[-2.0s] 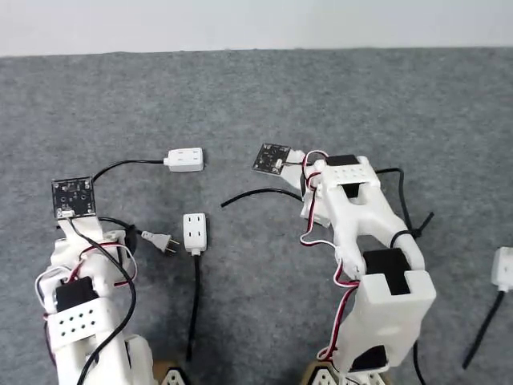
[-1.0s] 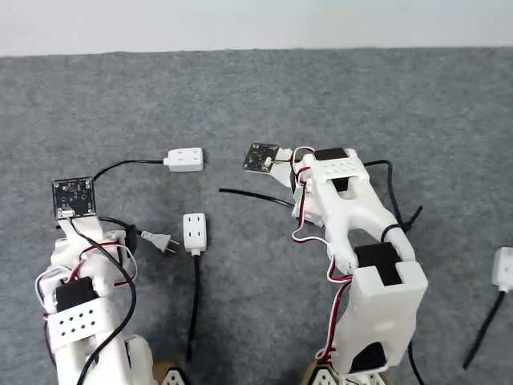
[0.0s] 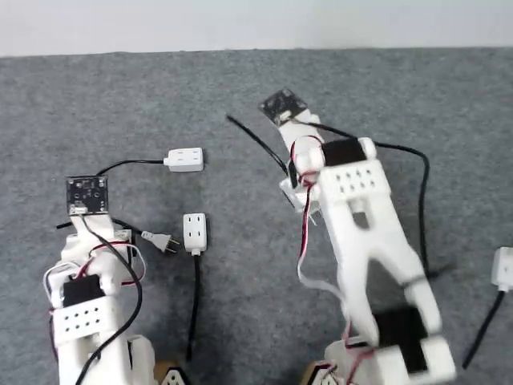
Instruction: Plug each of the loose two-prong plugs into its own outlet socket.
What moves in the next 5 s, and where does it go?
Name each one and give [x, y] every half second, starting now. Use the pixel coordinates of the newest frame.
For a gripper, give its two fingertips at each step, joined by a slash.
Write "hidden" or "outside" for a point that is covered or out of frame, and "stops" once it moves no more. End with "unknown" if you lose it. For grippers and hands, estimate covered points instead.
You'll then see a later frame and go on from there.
white two-prong plug with black cord: [301, 197] [248, 226] [212, 245] [207, 227] [201, 212] [204, 210] [203, 213] [198, 215] [196, 217] [195, 219] [200, 229]
white socket with straight black cord: [195, 233] [195, 233] [195, 233] [195, 233] [195, 233] [195, 233] [195, 233] [194, 238] [195, 241] [195, 244] [208, 258]
left gripper: [111, 247]/[136, 245] [117, 253]/[140, 257] [135, 274]/[154, 289] [118, 258]/[132, 263] [104, 245]/[115, 242] stops
right gripper: [295, 205]/[309, 195] [242, 234]/[256, 221] [205, 252]/[220, 239] [200, 234]/[216, 224] [194, 217]/[210, 210] [197, 215]/[213, 209] [196, 217]/[212, 211] [190, 219]/[206, 214] [189, 222]/[205, 215] [189, 224]/[204, 216] [194, 235]/[209, 226]

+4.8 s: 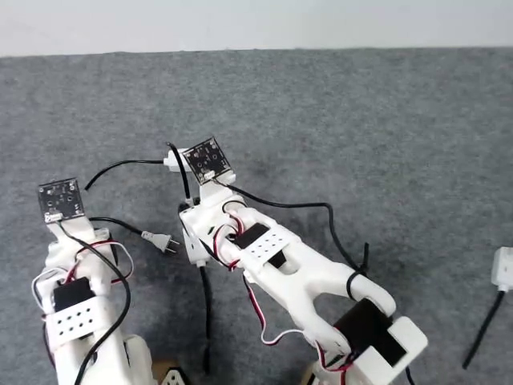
white two-prong plug with black cord: [195, 220] [211, 236] [252, 224] [299, 228] [303, 238] [302, 240] [298, 235] [278, 244] [255, 259] [244, 263] [235, 260]
white socket with straight black cord: [196, 245] [218, 269] stops
left gripper: [103, 245]/[114, 242] [101, 246]/[111, 243] [102, 246]/[112, 243] [108, 247]/[118, 245] [109, 247]/[119, 245] [111, 249]/[121, 247] [113, 254]/[124, 253] [137, 259]/[148, 261] [161, 273]/[171, 278] [150, 276]/[160, 281] [132, 265]/[142, 269]
right gripper: [188, 225]/[204, 217] [205, 242]/[219, 233] [246, 230]/[261, 223] [292, 234]/[307, 228] [296, 243]/[310, 236] [295, 245]/[310, 237] [292, 241]/[306, 232] [271, 251]/[286, 240] [248, 266]/[262, 254] [237, 270]/[251, 258] [229, 267]/[243, 255]

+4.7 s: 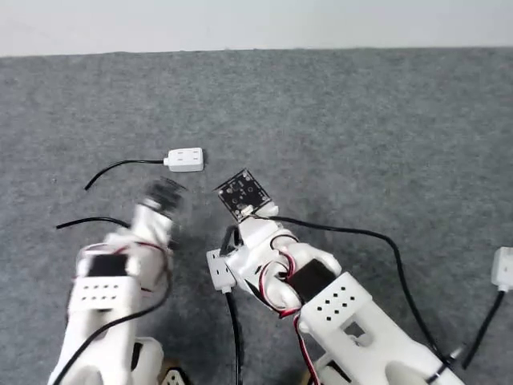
white two-prong plug with black cord: [239, 262] [232, 258] [225, 253] [223, 254] [223, 256] [222, 259] [220, 261] [277, 253] [420, 238] [490, 260] [489, 275]
white socket with straight black cord: [221, 269] [221, 269] [221, 269] [222, 271] [223, 274] [225, 276] [228, 278] [284, 269] [393, 250] hidden [475, 292]
left gripper: [137, 270]/[147, 275] [127, 261]/[138, 264] [117, 251]/[128, 253] [115, 249]/[126, 250] [115, 249]/[126, 250] [115, 249]/[126, 250] [115, 249]/[126, 250] [115, 249]/[126, 250] [115, 250]/[126, 250] [112, 247]/[130, 248] [109, 227]/[137, 231]
right gripper: [232, 269]/[246, 257] [226, 265]/[240, 253] [219, 260]/[233, 249] [217, 261]/[231, 250] [217, 264]/[231, 252] [217, 266]/[230, 254] [213, 269]/[227, 257] [270, 258]/[285, 251] [411, 239]/[428, 241] [475, 258]/[495, 265] [443, 272]/[466, 280]

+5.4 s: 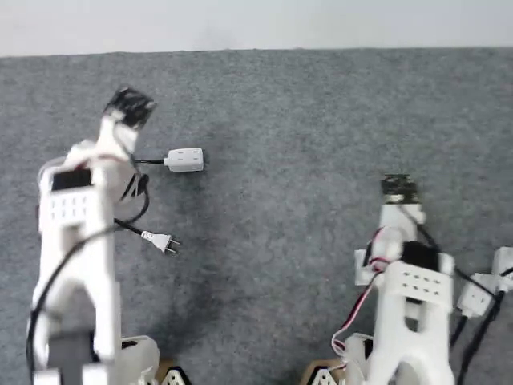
white socket with curved black cord: [184, 160] [184, 160] [183, 158] [171, 146] [139, 121] [115, 176] [87, 238] [39, 251] [27, 253] [26, 253] [84, 234]
white two-prong plug with black cord: [159, 241] [159, 241] [159, 241] [159, 241] [159, 241] [159, 241] [159, 241] [159, 241] [158, 241] [164, 238] [214, 220]
left gripper: [115, 178]/[144, 192] [152, 156]/[175, 173] [167, 148]/[186, 169] [164, 138]/[179, 154] [128, 119]/[150, 124] [104, 177]/[126, 176] [77, 241]/[99, 234] [30, 256]/[49, 245] [17, 260]/[37, 247] [17, 259]/[36, 246] [74, 239]/[95, 230]
right gripper: [370, 275]/[384, 276] [358, 277]/[370, 274] [357, 277]/[368, 273] [357, 276]/[368, 273] [356, 276]/[368, 273] [332, 275]/[342, 270] [272, 271]/[282, 262] [173, 258]/[184, 238] [153, 251]/[162, 234] [160, 246]/[169, 231] [209, 227]/[220, 216]

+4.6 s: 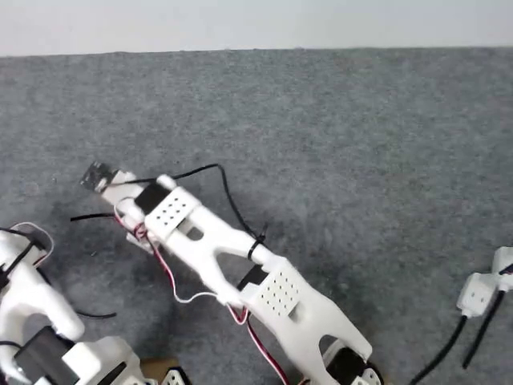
white socket with curved black cord: [26, 253] [99, 230] [171, 207] [202, 210] [214, 217] stops
white two-prong plug with black cord: [166, 237] [226, 216] [285, 196] [317, 211] [332, 223] [309, 230] [277, 242] [243, 253] [233, 253] [244, 213] [221, 186]
left gripper: [17, 259]/[36, 246] [89, 234]/[110, 226] [160, 209]/[183, 205] [191, 212]/[214, 210] [202, 218]/[233, 219] [173, 238]/[204, 242] [158, 251]/[187, 258] [164, 264]/[190, 276] [169, 290]/[188, 309] [99, 245]/[121, 235] [95, 246]/[116, 236]
right gripper: [162, 245]/[171, 230] [220, 223]/[232, 212] [278, 202]/[293, 194] [310, 216]/[325, 211] [325, 227]/[340, 223] [302, 235]/[317, 229] [271, 247]/[285, 238] [237, 260]/[250, 248] [228, 260]/[240, 247] [237, 218]/[252, 209] [214, 192]/[228, 184]

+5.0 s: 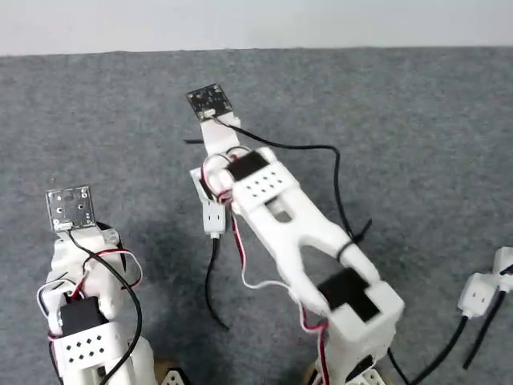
white socket with curved black cord: [214, 217] [215, 218] [214, 224] [207, 233] [206, 232] [214, 231] [226, 231] [237, 232] [241, 232] stops
white two-prong plug with black cord: [221, 186] [219, 188] [213, 198] [202, 212] [190, 225] [185, 226] [183, 220] [181, 214] stops
right gripper: [214, 192]/[228, 184] [212, 193]/[226, 185] [206, 203]/[220, 195] [196, 219]/[210, 209] [189, 236]/[208, 222] [197, 243]/[219, 227] [211, 241]/[235, 228] [226, 239]/[250, 229] [231, 238]/[255, 229] [234, 238]/[257, 228] [232, 237]/[258, 225]

